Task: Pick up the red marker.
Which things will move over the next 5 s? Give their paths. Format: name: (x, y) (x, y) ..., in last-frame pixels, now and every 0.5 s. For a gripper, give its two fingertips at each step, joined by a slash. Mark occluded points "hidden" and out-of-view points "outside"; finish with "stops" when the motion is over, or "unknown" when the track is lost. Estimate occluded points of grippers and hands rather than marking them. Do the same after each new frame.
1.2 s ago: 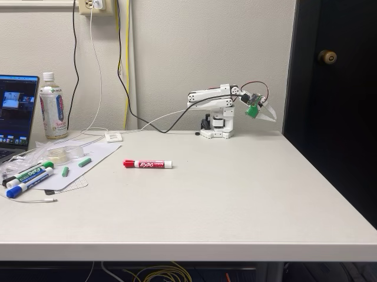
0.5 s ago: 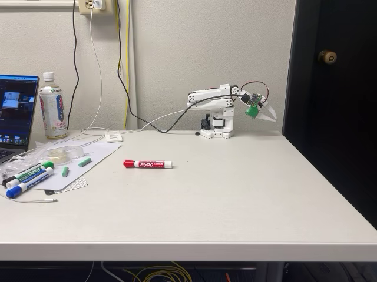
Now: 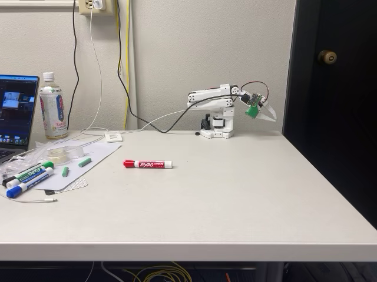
white robot gripper: (276, 119)/(275, 122) (280, 105)/(279, 108) (284, 91)/(284, 94) (282, 74)/(282, 77) (271, 53)/(271, 56) (239, 65)/(239, 66) (205, 81)/(205, 82) (177, 93)/(178, 93) (155, 111)/(156, 111) (145, 126)/(147, 126) (146, 140)/(147, 139)

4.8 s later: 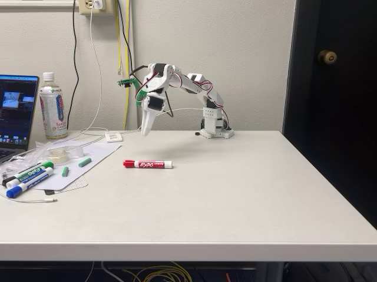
red marker: (147, 164) (147, 164) (147, 164) (147, 164) (148, 163) (148, 163) (152, 142) (190, 95) (216, 65) (216, 72) (216, 80)
white robot gripper: (144, 135)/(147, 135) (149, 148)/(148, 145) (152, 159)/(152, 156) (154, 167)/(155, 163) (154, 167)/(155, 163) (154, 167)/(155, 163) (158, 145)/(159, 142) (196, 96)/(197, 97) (223, 65)/(222, 69) (223, 70)/(222, 76) (223, 79)/(221, 85)

